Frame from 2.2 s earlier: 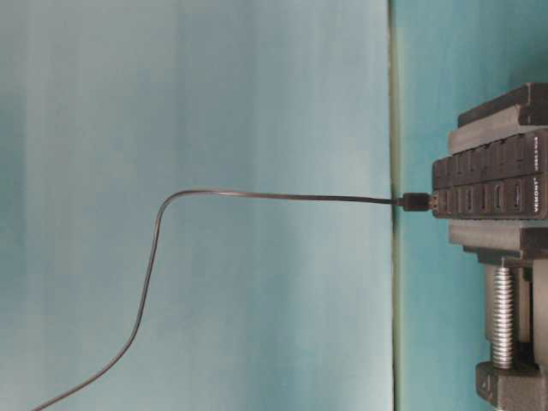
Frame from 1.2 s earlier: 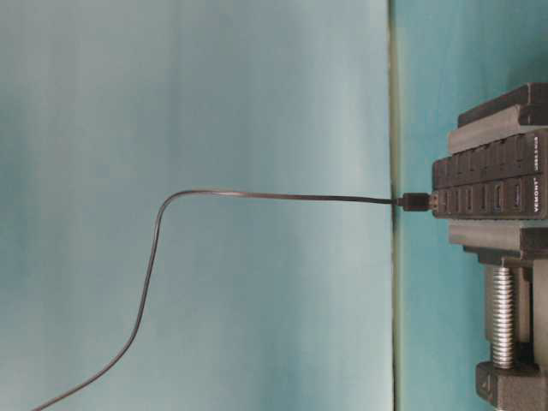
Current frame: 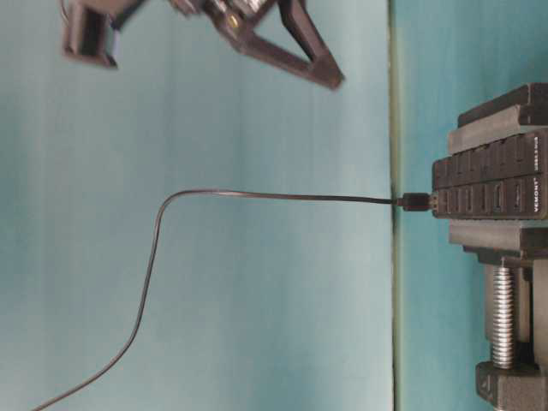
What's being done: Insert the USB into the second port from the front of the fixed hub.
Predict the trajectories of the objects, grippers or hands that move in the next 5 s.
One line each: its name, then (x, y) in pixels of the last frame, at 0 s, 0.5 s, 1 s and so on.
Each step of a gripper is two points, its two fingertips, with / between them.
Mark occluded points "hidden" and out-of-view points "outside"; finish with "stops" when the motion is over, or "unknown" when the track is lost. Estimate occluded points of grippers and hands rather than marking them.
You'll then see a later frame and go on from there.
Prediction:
robot's right gripper: (329, 78)/(329, 78) (364, 149)/(364, 149) (383, 175)/(383, 175) (387, 178)/(387, 178) (388, 181)/(384, 180) (401, 195)/(368, 185) (403, 214)/(370, 200) (406, 223)/(373, 208) (414, 223)/(382, 209) (404, 218)/(393, 214) (401, 219)/(398, 217)

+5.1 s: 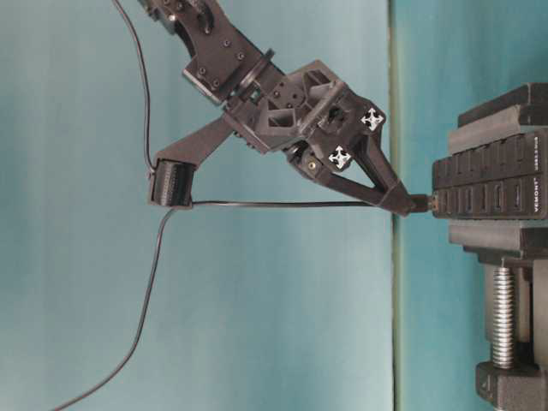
black USB plug with cable: (418, 203) (388, 205) (372, 205) (368, 206) (365, 207) (394, 204) (431, 200) (459, 197) (470, 196) (477, 197) (479, 199)
robot's right gripper: (400, 219)/(397, 218) (372, 220)/(369, 219) (353, 218)/(350, 217) (328, 217)/(326, 216) (335, 222)/(333, 221) (373, 209)/(371, 208) (423, 212)/(419, 211) (432, 216)/(429, 215) (446, 215)/(442, 215) (455, 216)/(451, 216) (458, 216)/(454, 216)

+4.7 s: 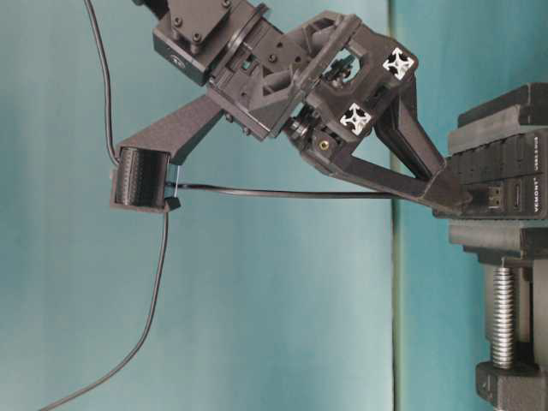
robot's right gripper: (458, 215)/(453, 215) (469, 217)/(464, 216) (484, 213)/(480, 213) (499, 202)/(494, 202) (502, 200)/(497, 200) (496, 205)/(481, 204) (520, 204)/(470, 195) (508, 207)/(462, 196) (425, 172)/(396, 169) (353, 84)/(340, 99) (340, 30)/(329, 57)

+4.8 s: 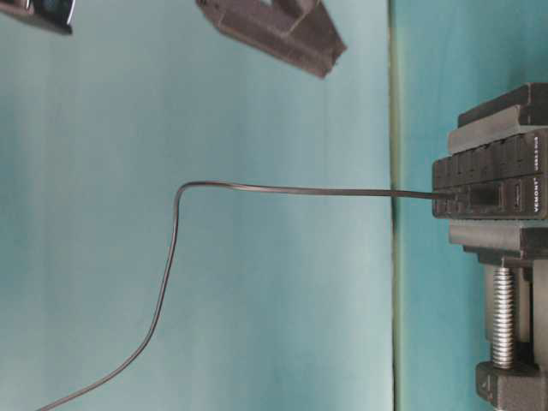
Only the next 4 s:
robot's right gripper: (340, 52)/(329, 74) (321, 5)/(314, 37) outside/(305, 28) (298, 5)/(297, 39) (314, 16)/(310, 49) (334, 18)/(325, 50) stops

